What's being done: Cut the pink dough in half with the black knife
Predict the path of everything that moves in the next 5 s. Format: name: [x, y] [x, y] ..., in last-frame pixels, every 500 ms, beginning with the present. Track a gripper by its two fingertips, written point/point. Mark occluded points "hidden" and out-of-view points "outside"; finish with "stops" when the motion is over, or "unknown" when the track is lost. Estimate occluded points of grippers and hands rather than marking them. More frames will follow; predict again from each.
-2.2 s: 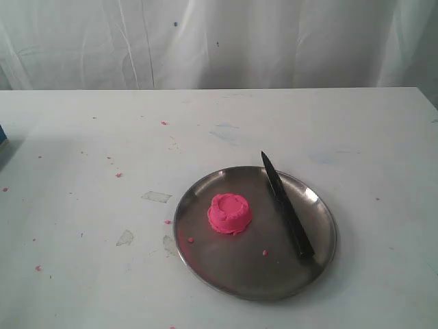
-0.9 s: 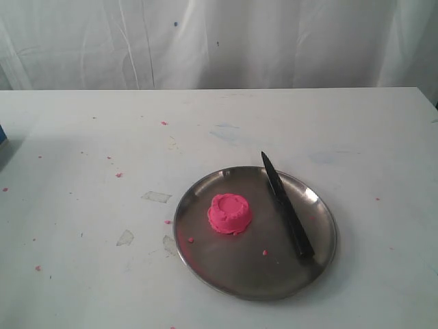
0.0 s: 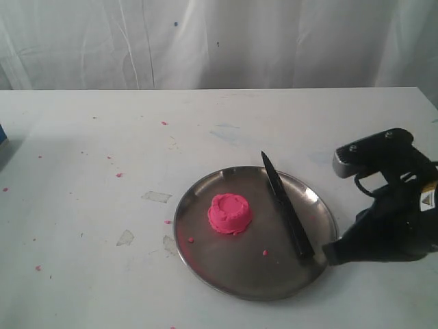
black knife: [287, 206] [287, 206] [287, 206] [287, 206] [287, 206] [284, 206] [279, 204] [296, 214] [310, 236] [306, 233] [303, 235]
robot's right gripper: [350, 243]/[350, 243] [315, 157]/[315, 157] [281, 198]/[306, 189] [284, 210]/[309, 203] [280, 222]/[303, 215] [279, 225]/[295, 220] [281, 225]/[294, 221] [301, 225]/[314, 220] [317, 259]/[330, 253] [310, 251]/[323, 245] [306, 250]/[319, 244]

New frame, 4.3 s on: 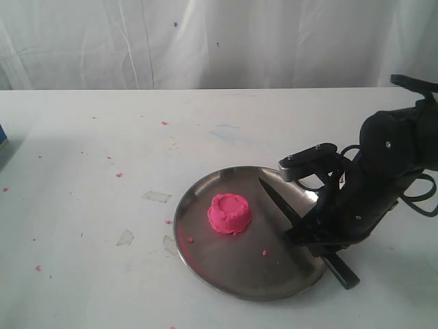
black knife: [307, 232] [304, 234] [301, 236] [301, 236] [310, 247] stops
robot's left gripper: outside outside outside outside outside outside outside outside outside outside [110, 168]/[112, 171]
robot's right gripper: [310, 252]/[324, 247] [308, 251]/[322, 245] [306, 257]/[319, 250] [306, 256]/[319, 250] [315, 266]/[329, 260] [310, 260]/[330, 250] [329, 184]/[329, 184] [383, 71]/[384, 71] [401, 84]/[401, 84] [370, 150]/[370, 150] [346, 172]/[346, 172]

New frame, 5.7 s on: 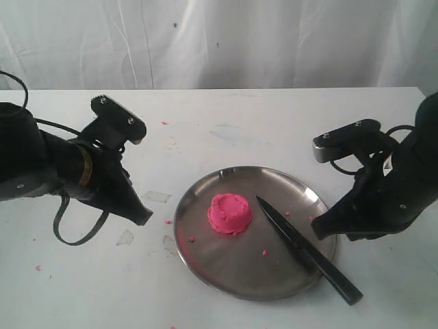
black knife: [308, 249] [308, 249] [308, 249] [308, 249] [308, 249] [307, 249] [307, 249] [307, 249] [307, 249] [309, 249] [319, 243]
robot's left gripper: [126, 186]/[129, 187] [187, 224]/[189, 226] [230, 219]/[232, 220] [230, 221]/[232, 223] stops
robot's right gripper: [349, 236]/[349, 236] [372, 235]/[372, 235] [356, 246]/[383, 252] [342, 264]/[362, 276] [331, 275]/[349, 288] [328, 280]/[346, 293] [326, 279]/[344, 293] [322, 273]/[340, 287] [318, 283]/[334, 295] [320, 285]/[331, 294] [321, 285]/[329, 292]

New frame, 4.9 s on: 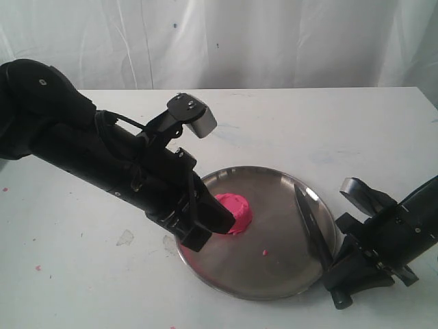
black knife: [320, 246] [315, 229] [310, 213] [302, 203] [290, 204] [278, 205] [270, 206] [268, 211] [266, 208] [260, 217] [260, 220]
robot's left gripper: [228, 222]/[230, 224] [228, 222]/[230, 224] [228, 222]/[230, 224] [228, 222]/[230, 223] [222, 190]/[224, 192] [214, 139]/[216, 141] [200, 137]/[202, 139] [227, 144]/[229, 145] [211, 168]/[212, 169] [222, 164]/[223, 166] [223, 177]/[224, 178]
robot's right gripper: [321, 285]/[329, 292] [324, 275]/[333, 281] [320, 263]/[329, 267] [323, 215]/[334, 216] [330, 229]/[341, 223] [305, 244]/[315, 236] [296, 239]/[306, 231] [297, 247]/[306, 238] [292, 236]/[301, 228] [285, 249]/[294, 242] [287, 254]/[296, 246]

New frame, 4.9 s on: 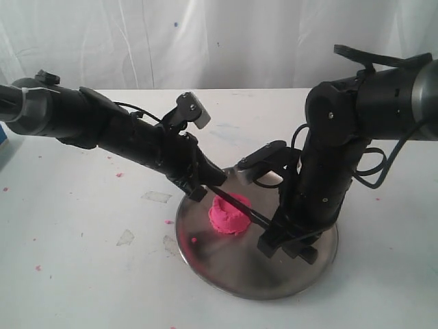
robot's left gripper: [223, 177]/[224, 178] [223, 185]/[225, 186] [223, 184]/[224, 185] [223, 184]/[225, 185] [223, 187]/[224, 188] [219, 183]/[220, 184] [222, 171]/[224, 172] [221, 178]/[222, 178] [214, 181]/[215, 181] [209, 181]/[211, 182] [208, 180]/[209, 180]
robot's right gripper: [287, 253]/[296, 245] [287, 254]/[296, 246] [286, 255]/[295, 247] [286, 263]/[294, 255] [285, 263]/[294, 255] stops

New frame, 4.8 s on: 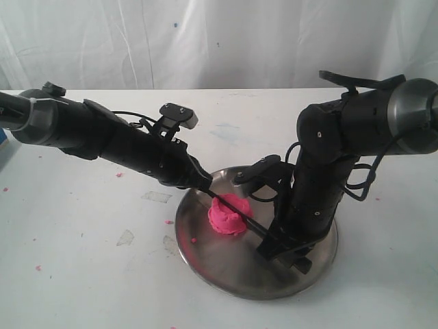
robot's left gripper: [208, 180]/[210, 181] [207, 181]/[208, 182] [207, 181]/[209, 182] [207, 182]/[208, 183] [207, 183]/[208, 184] [206, 183]/[208, 184] [206, 183]/[208, 184] [206, 194]/[207, 195] stops

